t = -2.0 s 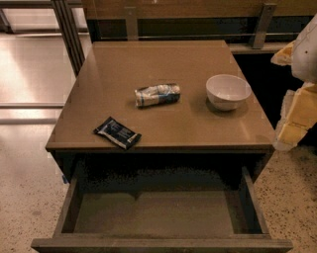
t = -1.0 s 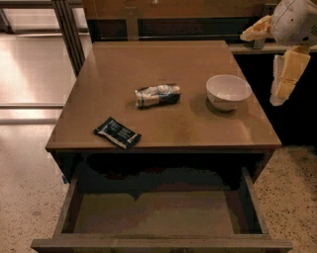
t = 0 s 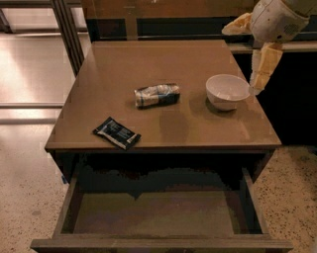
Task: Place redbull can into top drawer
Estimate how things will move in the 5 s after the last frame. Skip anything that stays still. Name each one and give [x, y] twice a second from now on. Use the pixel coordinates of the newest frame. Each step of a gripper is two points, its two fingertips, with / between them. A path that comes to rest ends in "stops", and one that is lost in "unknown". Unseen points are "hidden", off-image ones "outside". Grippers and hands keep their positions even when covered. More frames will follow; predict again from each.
robot gripper: [223, 32]/[254, 92] [201, 36]/[230, 92] [179, 41]/[206, 92] [163, 46]/[187, 93] [159, 52]/[178, 95] [159, 57]/[176, 98] [163, 60]/[177, 101] [167, 63]/[179, 106] [170, 69]/[180, 114] [159, 66]/[173, 110] [155, 69]/[166, 105]

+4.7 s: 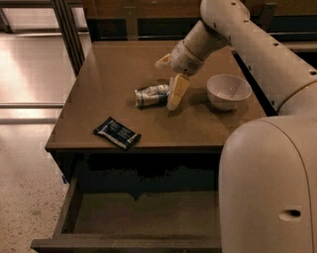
silver and blue Red Bull can: [158, 95] [157, 94] [156, 92] [157, 91] [161, 91] [163, 99] [163, 109] [166, 130] [170, 135] [175, 141] [186, 151]
robot gripper: [156, 65]/[170, 108] [156, 74]/[164, 103] [156, 81]/[161, 98] [158, 83]/[162, 97] [162, 83]/[166, 99] [165, 88]/[166, 108] [167, 97]/[165, 120] [172, 118]/[165, 141] [178, 124]/[169, 148] [185, 131]/[173, 155] [196, 142]/[182, 166]

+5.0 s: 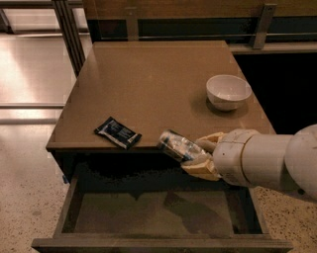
silver and blue Red Bull can: [186, 151] [193, 161] [198, 172] [200, 176] [196, 175] [187, 173] [182, 174] [183, 175] [183, 177] stops
robot gripper: [196, 142]/[182, 166] [204, 153]/[189, 176] [209, 166]/[194, 186] [210, 170]/[196, 189] [206, 169]/[193, 186] [197, 165]/[185, 182] [194, 166]/[181, 183] [193, 167]/[181, 184] [193, 170]/[181, 186] stops

